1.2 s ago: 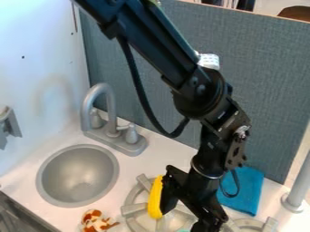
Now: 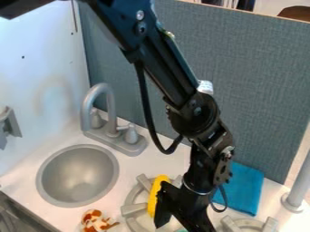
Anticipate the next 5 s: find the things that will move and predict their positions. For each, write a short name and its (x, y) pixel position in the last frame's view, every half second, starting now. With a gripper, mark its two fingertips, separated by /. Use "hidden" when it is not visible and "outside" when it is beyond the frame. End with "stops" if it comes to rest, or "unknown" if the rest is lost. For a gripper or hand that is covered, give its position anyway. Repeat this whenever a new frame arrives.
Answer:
green plastic cup: (184, 230) hidden (194, 229) (220, 221) (254, 219) (270, 229) (266, 230) (265, 229) stops
black robot gripper: (158, 228)/(190, 230) (163, 230)/(183, 230) (171, 227)/(179, 230) (201, 211)/(209, 217) (236, 208)/(244, 214) (252, 225)/(261, 230) (246, 226)/(260, 230) (238, 218)/(263, 230) (223, 203)/(254, 224) (200, 177)/(231, 199) (186, 158)/(217, 175)

